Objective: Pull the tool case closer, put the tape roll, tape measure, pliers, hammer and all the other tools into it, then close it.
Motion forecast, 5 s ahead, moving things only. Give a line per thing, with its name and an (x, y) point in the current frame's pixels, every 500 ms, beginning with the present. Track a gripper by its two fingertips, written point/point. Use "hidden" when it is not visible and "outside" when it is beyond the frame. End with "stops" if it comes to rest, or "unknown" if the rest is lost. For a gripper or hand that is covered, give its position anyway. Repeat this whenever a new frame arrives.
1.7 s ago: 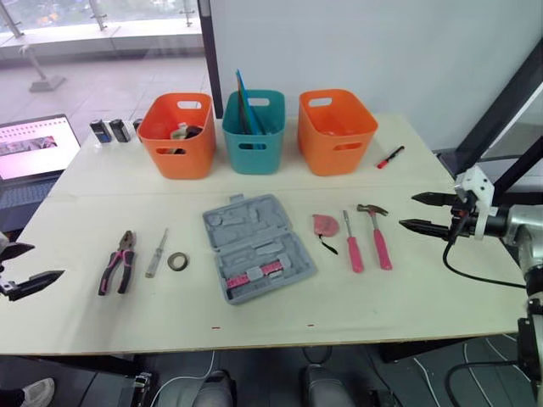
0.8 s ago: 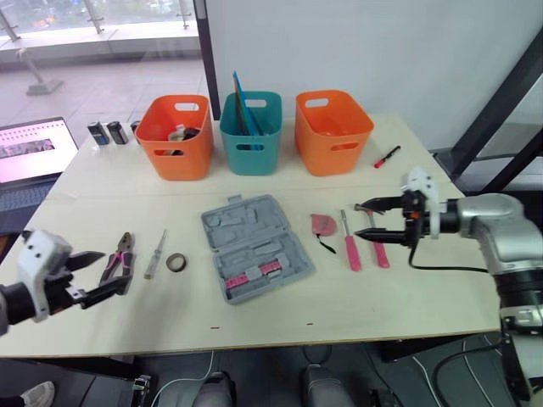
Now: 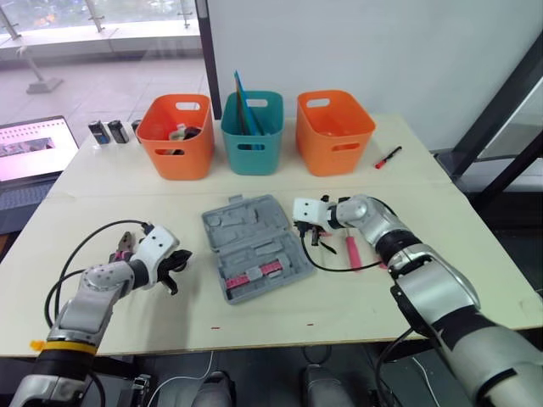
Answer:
grey tool case: (257, 248) (257, 255) (258, 262) (258, 270) (263, 287) (262, 298) (264, 312) stops
left gripper: (186, 264)/(192, 253) (195, 265)/(200, 257) (204, 265)/(209, 261) (214, 266)/(217, 265) (216, 282)/(219, 282) (216, 290)/(220, 291) (216, 303)/(219, 304) (170, 301)/(181, 305) (113, 296)/(133, 303) (41, 304)/(85, 314) (38, 309)/(84, 315)
right gripper: (302, 222)/(299, 229) (299, 233)/(296, 238) (296, 243)/(293, 247) (294, 254)/(290, 256) (299, 270)/(296, 273) (302, 283)/(299, 286) (304, 295)/(301, 297) (334, 279)/(330, 288) (371, 257)/(365, 274) (395, 228)/(384, 253) (341, 212)/(344, 242)

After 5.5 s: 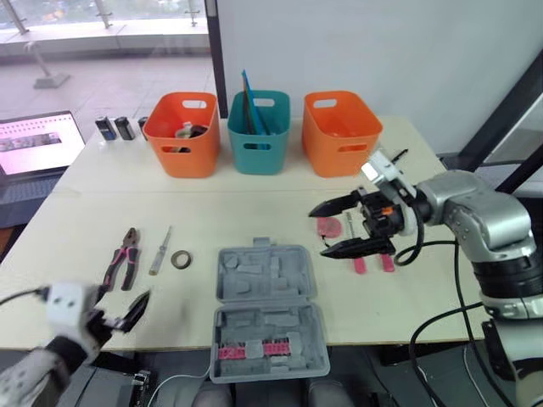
black tape roll: (178, 262) (179, 261) (181, 261) (188, 258) (204, 250) (221, 242) (224, 248) (228, 255) (229, 257) stops
left gripper: (110, 284)/(150, 290) (165, 254)/(197, 256) (176, 258)/(199, 259) (187, 258)/(204, 259) (207, 251)/(217, 256) (227, 245)/(230, 254) (229, 248)/(234, 258) (232, 251)/(238, 263) (233, 249)/(236, 268) (234, 248)/(235, 273) (224, 217)/(232, 236)
right gripper: (308, 215)/(320, 254) (313, 222)/(319, 260) (315, 218)/(320, 256) (313, 218)/(316, 257) (307, 225)/(310, 265) (301, 232)/(304, 274) (299, 228)/(299, 269) (298, 223)/(294, 264) stops

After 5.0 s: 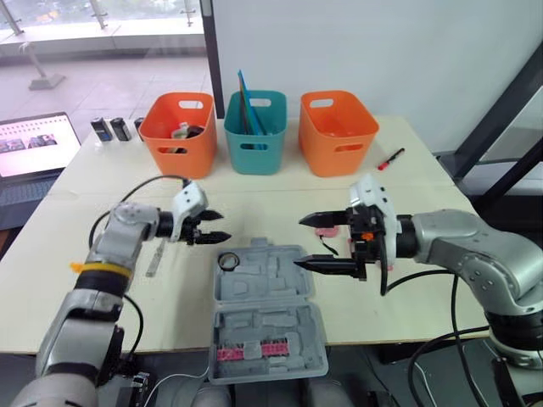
left gripper: (224, 217)/(232, 236) (237, 246)/(243, 259) (242, 250)/(244, 264) (152, 279)/(174, 288) (63, 307)/(103, 312) (110, 282)/(143, 300) (157, 257)/(183, 287) (194, 239)/(215, 279) (194, 248)/(211, 289) (190, 251)/(207, 292) (194, 251)/(211, 291)
right gripper: (298, 222)/(293, 262) (295, 226)/(292, 265) (294, 223)/(291, 261) (354, 237)/(343, 265) (413, 252)/(395, 270) (376, 243)/(362, 265) (338, 235)/(330, 261) (310, 229)/(305, 256) (321, 234)/(312, 247) (326, 239)/(319, 244) (329, 246)/(325, 250)

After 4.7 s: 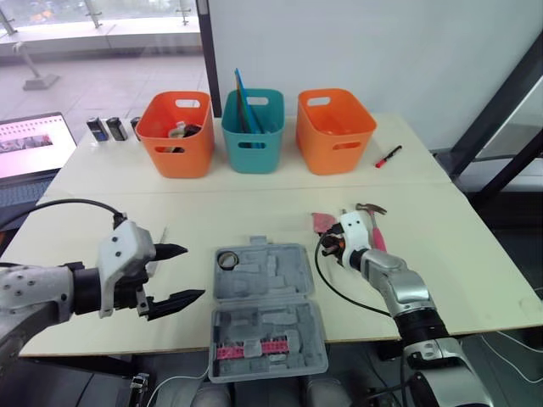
pink tape measure: (325, 226) (322, 234) (339, 272) (350, 303) (351, 305) (351, 306) (349, 305) (343, 305) (316, 254) (294, 256) (290, 258)
left gripper: (188, 250)/(205, 291) (198, 252)/(216, 292) (218, 254)/(232, 294) (226, 255)/(237, 296) (225, 260)/(234, 302) (220, 267)/(229, 311) (211, 274)/(222, 320) (200, 275)/(212, 316) (178, 282)/(199, 318) (171, 287)/(195, 321) (169, 287)/(194, 321)
right gripper: (327, 240)/(322, 245) (331, 250)/(327, 254) (351, 293)/(347, 296) (353, 327)/(349, 330) (351, 293)/(356, 320) (347, 276)/(357, 316) (342, 285)/(352, 321) (338, 289)/(344, 322) (314, 239)/(317, 269) (296, 244)/(299, 268) (292, 246)/(294, 269)

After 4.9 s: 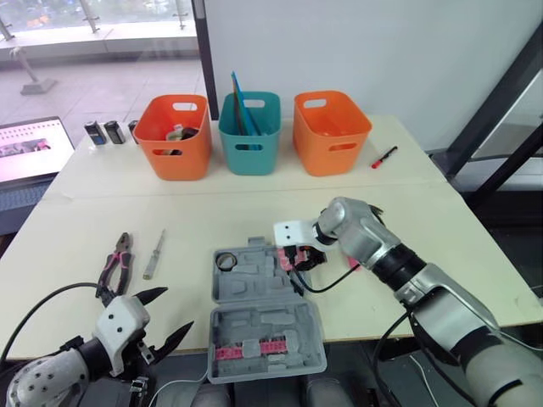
left gripper: (168, 288)/(193, 321) (172, 284)/(198, 317) (179, 275)/(205, 306) (184, 266)/(209, 297) (182, 260)/(207, 289) (141, 274)/(170, 293) (63, 304)/(102, 311) (29, 312)/(74, 312) (72, 284)/(115, 285) (115, 256)/(157, 259) (132, 253)/(173, 254)
right gripper: (293, 246)/(294, 269) (288, 247)/(290, 272) (285, 235)/(285, 264) (285, 236)/(283, 259) (288, 243)/(284, 261) (329, 231)/(319, 252) (392, 228)/(374, 246) (407, 231)/(389, 248) (355, 223)/(349, 249) (303, 215)/(308, 250) (313, 217)/(315, 252)

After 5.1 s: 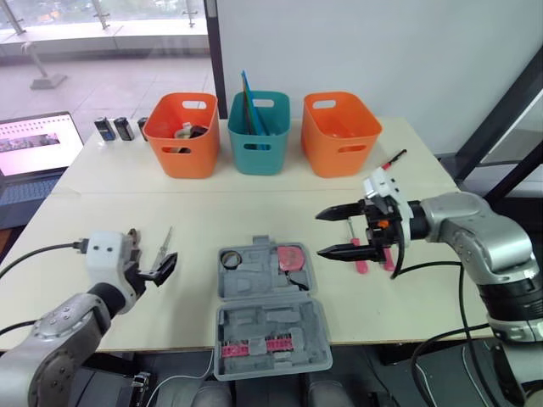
pink and black pliers: (120, 262) (120, 262) (120, 262) (120, 261) (122, 258) (163, 215) (221, 254) (228, 263) (232, 261) (249, 251) (251, 262)
left gripper: (136, 253)/(176, 253) (68, 273)/(113, 272) (83, 260)/(121, 256) (106, 257)/(134, 254) (114, 255)/(137, 251) (165, 204)/(180, 216) (230, 242)/(234, 264) (237, 251)/(241, 272) (237, 239)/(242, 280) (182, 249)/(197, 285) (163, 262)/(183, 297)
right gripper: (315, 217)/(316, 253) (280, 215)/(281, 253) (274, 214)/(270, 251) (274, 212)/(269, 249) (275, 210)/(270, 246) (277, 207)/(279, 248) (257, 235)/(265, 282) (253, 248)/(255, 272) (253, 248)/(254, 267) (269, 237)/(272, 253) (270, 247)/(273, 263)

